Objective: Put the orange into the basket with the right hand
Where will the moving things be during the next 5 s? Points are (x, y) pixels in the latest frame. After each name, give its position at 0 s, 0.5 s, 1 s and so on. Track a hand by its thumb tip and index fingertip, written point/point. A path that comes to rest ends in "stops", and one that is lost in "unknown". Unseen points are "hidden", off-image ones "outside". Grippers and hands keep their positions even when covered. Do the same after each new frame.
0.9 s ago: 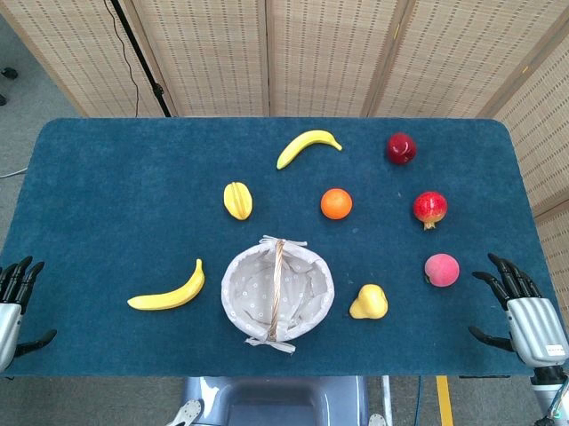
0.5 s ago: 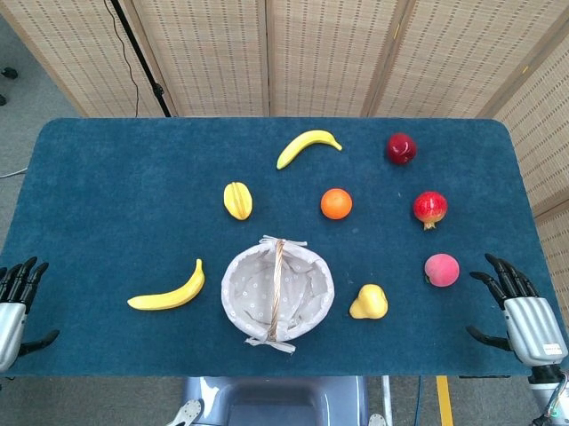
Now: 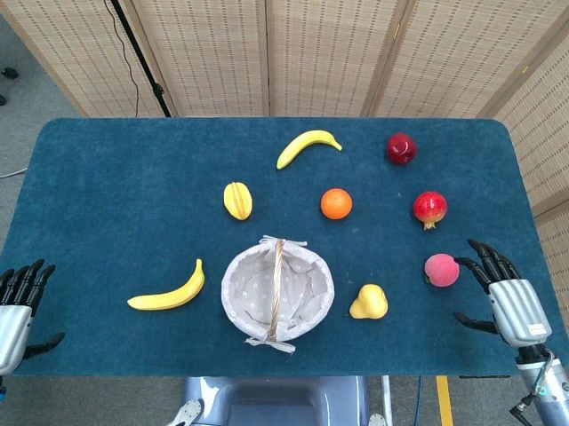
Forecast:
orange: (336, 204) (336, 204) (336, 204) (336, 204) (336, 204) (336, 209) (341, 220) (345, 215) (351, 227) (357, 250) (350, 268)
right robot hand: (453, 313)/(454, 259) (398, 284)/(388, 223) (366, 264)/(345, 210) (349, 241)/(327, 189) (338, 234)/(321, 180) (331, 242)/(320, 195) (331, 236)/(328, 208) (336, 233)/(331, 203) (340, 245)/(336, 214) (345, 268)/(343, 235) (336, 284)/(338, 252)

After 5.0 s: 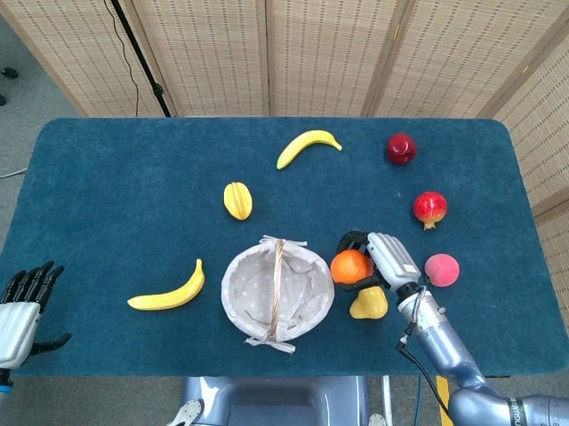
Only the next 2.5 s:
orange: (350, 268) (331, 284) (299, 302) (282, 305) (263, 301) (252, 299)
right robot hand: (336, 284)/(338, 252) (316, 303)/(317, 268) (284, 323)/(284, 286) (270, 330)/(264, 291) (302, 314)/(292, 273) (327, 302)/(315, 260)

